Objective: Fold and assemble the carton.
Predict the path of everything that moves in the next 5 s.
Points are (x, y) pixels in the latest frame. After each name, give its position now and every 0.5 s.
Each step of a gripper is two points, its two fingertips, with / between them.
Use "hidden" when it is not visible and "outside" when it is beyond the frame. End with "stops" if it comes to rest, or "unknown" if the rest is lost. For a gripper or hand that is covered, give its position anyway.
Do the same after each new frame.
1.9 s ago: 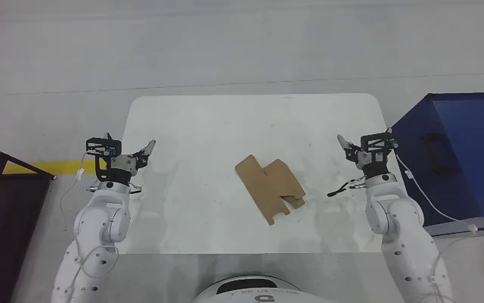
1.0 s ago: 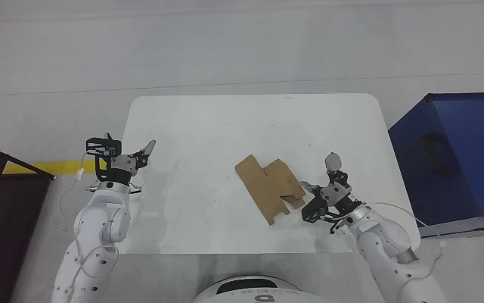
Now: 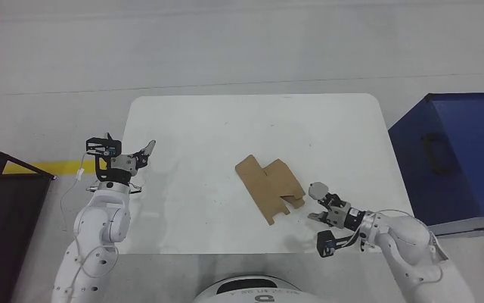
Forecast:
brown cardboard carton: (270, 187) (269, 186) (267, 175) (269, 135) (272, 94) (259, 77) (242, 73) (230, 73) (205, 74) (244, 55) (250, 60)
robot's right gripper: (309, 218)/(310, 186) (300, 214)/(295, 189) (289, 190)/(288, 184) (320, 128)/(321, 128) (323, 92)/(323, 92) (303, 105)/(303, 105) (263, 106)/(263, 106) (245, 130)/(246, 129) (232, 119)/(232, 118) (268, 82)/(268, 82) (296, 81)/(295, 80)

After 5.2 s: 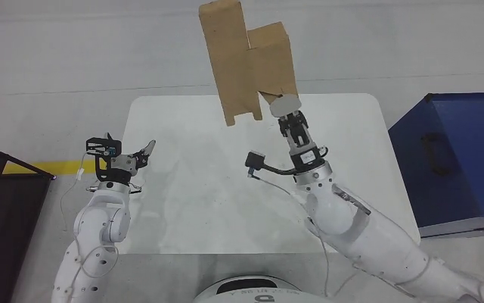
brown cardboard carton: (248, 64) (244, 70) (240, 76) (229, 94) (215, 109) (215, 107) (219, 109) (220, 113) (218, 120) (219, 130) (220, 139)
robot's left gripper: (106, 135)/(156, 142) (106, 135)/(156, 142) (106, 135)/(156, 142) (163, 148)/(188, 159) (194, 162)/(190, 156) (191, 160)/(189, 153) (192, 138)/(183, 125) (206, 141)/(204, 137) (208, 140)/(208, 140) (206, 140)/(206, 140) (202, 148)/(202, 148)
robot's right gripper: (279, 95)/(279, 95) (252, 123)/(252, 122) (257, 119)/(257, 118) (247, 135)/(247, 135) (236, 142)/(236, 141) (237, 140)/(237, 139) (240, 141)/(240, 141) (237, 144)/(237, 143) (234, 144)/(234, 144) (238, 152)/(235, 136) (262, 136)/(260, 122)

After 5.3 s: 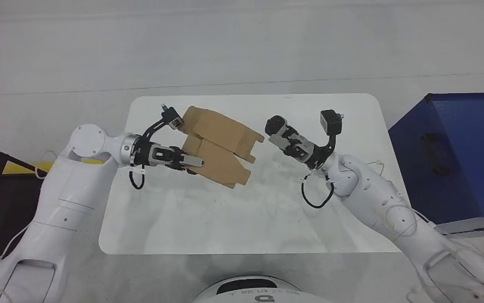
brown cardboard carton: (220, 145) (221, 154) (225, 164) (230, 175) (231, 186) (234, 190) (263, 129) (278, 102) (287, 88) (282, 81) (271, 89)
robot's left gripper: (206, 163)/(206, 163) (208, 173)/(208, 173) (210, 178)/(210, 178) (216, 200)/(216, 200) (215, 208)/(215, 208) (215, 208)/(215, 209) (197, 163)/(197, 164) (201, 155)/(207, 157) (209, 153)/(210, 154) (232, 139)/(243, 151) (242, 130)/(253, 134)
robot's right gripper: (272, 140)/(268, 120) (275, 147)/(270, 121) (275, 147)/(271, 121) (261, 170)/(253, 148) (244, 171)/(240, 164) (234, 177)/(233, 177) (272, 114)/(272, 114) (303, 103)/(303, 103) (316, 85)/(315, 85) (301, 83)/(301, 83) (291, 89)/(291, 89)

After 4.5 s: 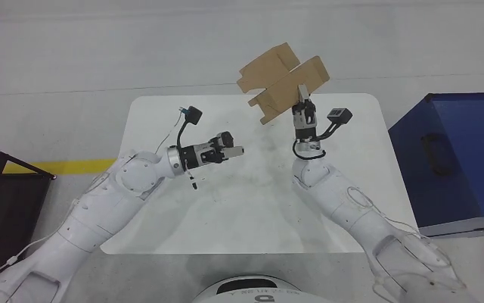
brown cardboard carton: (282, 81) (271, 89) (258, 96) (250, 99) (226, 113) (220, 125) (224, 133) (228, 146) (228, 154) (227, 143) (228, 147)
robot's left gripper: (232, 139)/(243, 151) (242, 130)/(253, 134) (251, 126)/(256, 127) (248, 125)/(248, 125) (209, 131)/(209, 131) (205, 146)/(205, 146) (201, 142)/(201, 143) (206, 158)/(206, 159) (205, 153)/(205, 153) stops
robot's right gripper: (301, 83)/(301, 83) (291, 89)/(291, 89) (276, 95)/(276, 96) (277, 99)/(276, 100) (343, 99)/(315, 100) (289, 108)/(274, 110) (267, 118)/(255, 119) (266, 120)/(249, 123) (242, 150)/(236, 149) (249, 140)/(241, 138) (242, 145)/(237, 142)

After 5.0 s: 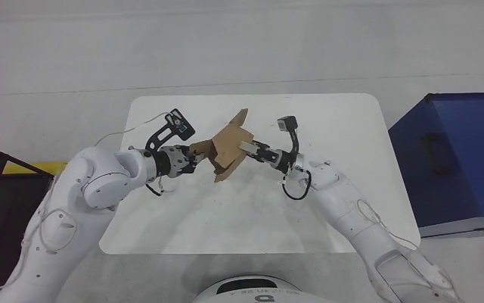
brown cardboard carton: (228, 147) (225, 156) (226, 155) (234, 155) (236, 148) (237, 141) (239, 134) (243, 137) (248, 140) (248, 139) (249, 143)
robot's left gripper: (206, 154)/(206, 154) (204, 166)/(204, 167) (208, 166)/(208, 166) (204, 159)/(212, 165) (204, 155)/(219, 172) (211, 137)/(236, 146) (188, 136)/(204, 142) (193, 137)/(201, 140) (208, 131)/(227, 137) (208, 127)/(232, 132) (208, 124)/(229, 129)
robot's right gripper: (242, 145)/(237, 142) (255, 147)/(239, 145) (246, 147)/(239, 147) (242, 147)/(241, 147) (259, 118)/(259, 118) (250, 125)/(249, 125) (255, 122)/(255, 123) (268, 123)/(268, 123) (261, 124)/(261, 124) (257, 127)/(257, 128) (257, 128)/(256, 128)

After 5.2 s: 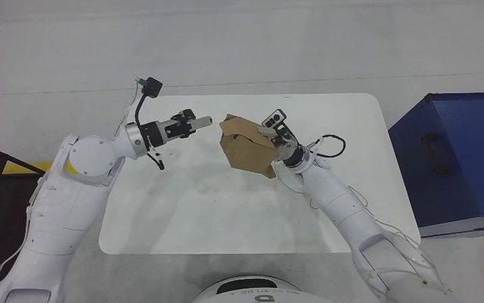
brown cardboard carton: (249, 145) (244, 152) (243, 154) (240, 152) (237, 150) stops
robot's left gripper: (195, 118)/(212, 121) (194, 126)/(212, 129) (203, 128)/(224, 134) (195, 121)/(215, 127) (201, 129)/(221, 136) (203, 128)/(225, 136) (199, 126)/(218, 131) (206, 135)/(221, 146) (210, 133)/(228, 147) (200, 130)/(212, 145) (208, 137)/(229, 154)
robot's right gripper: (257, 128)/(256, 128) (251, 134)/(251, 135) (247, 135)/(247, 135) (247, 131)/(246, 131) (242, 130)/(242, 131) (239, 131)/(239, 132) stops

